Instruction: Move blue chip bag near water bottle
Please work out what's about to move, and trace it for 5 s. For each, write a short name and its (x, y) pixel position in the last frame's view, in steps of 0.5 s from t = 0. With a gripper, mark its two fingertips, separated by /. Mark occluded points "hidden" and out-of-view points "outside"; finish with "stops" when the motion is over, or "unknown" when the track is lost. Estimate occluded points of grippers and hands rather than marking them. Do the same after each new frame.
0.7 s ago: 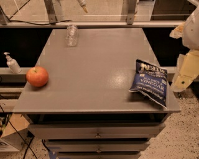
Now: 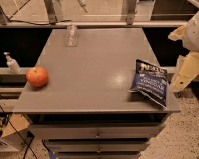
blue chip bag: (150, 82) (150, 82) (150, 82) (149, 83) (146, 79) (142, 73) (132, 64) (121, 54) (108, 43) (99, 35) (96, 29)
robot gripper with yellow fingers: (173, 90)/(169, 37) (160, 87)/(158, 40) (150, 88)/(150, 47) (150, 93)/(150, 57) (146, 87)/(146, 58) (141, 76)/(141, 56) (132, 65)/(131, 48) (121, 54)/(120, 38) (110, 44)/(110, 28) (101, 35)/(102, 21) (97, 29)/(99, 18)

